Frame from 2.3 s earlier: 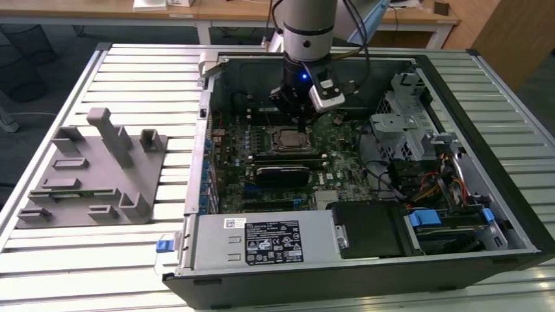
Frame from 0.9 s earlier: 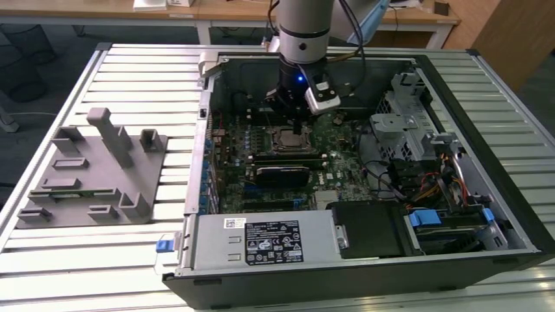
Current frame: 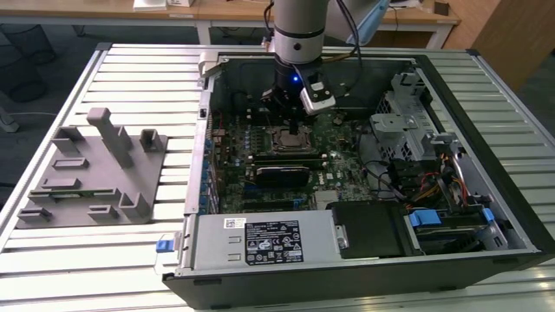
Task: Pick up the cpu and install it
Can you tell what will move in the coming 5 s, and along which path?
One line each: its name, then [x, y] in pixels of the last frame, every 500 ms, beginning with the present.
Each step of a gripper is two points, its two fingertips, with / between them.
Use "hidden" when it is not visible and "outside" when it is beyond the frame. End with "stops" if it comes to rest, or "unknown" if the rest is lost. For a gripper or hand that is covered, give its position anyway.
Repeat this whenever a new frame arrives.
gripper: [293, 136]/[292, 136] [292, 136]/[291, 136] [291, 136]/[291, 136] [291, 136]/[291, 136] [289, 136]/[289, 136] [283, 136]/[282, 136] [279, 136]/[279, 136] [279, 135]/[279, 135] [280, 131]/[279, 131] stops

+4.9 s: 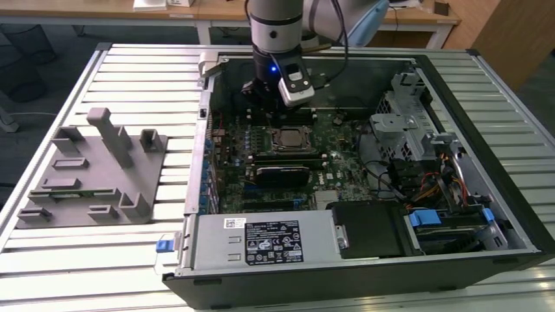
gripper: [277, 130]/[277, 130] [269, 130]/[269, 130] [264, 130]/[264, 130] [261, 127]/[261, 127] [260, 125]/[260, 125] [259, 122]/[259, 122] [259, 118]/[259, 118] [259, 115]/[259, 115] [259, 115]/[259, 115] [262, 115]/[262, 114] [269, 114]/[268, 114]

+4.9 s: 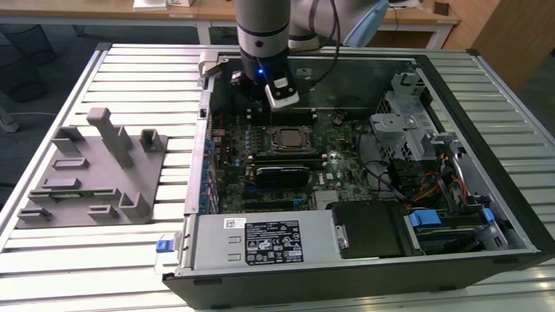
metal CPU socket lever: [271, 114] [282, 118] [286, 120] stops
gripper: [267, 114]/[267, 114] [273, 114]/[273, 114] [273, 114]/[273, 114] [274, 115]/[274, 115] [277, 115]/[277, 115] [280, 116]/[279, 116] [281, 117]/[281, 117] [283, 118]/[283, 118] [285, 119]/[284, 119] stops

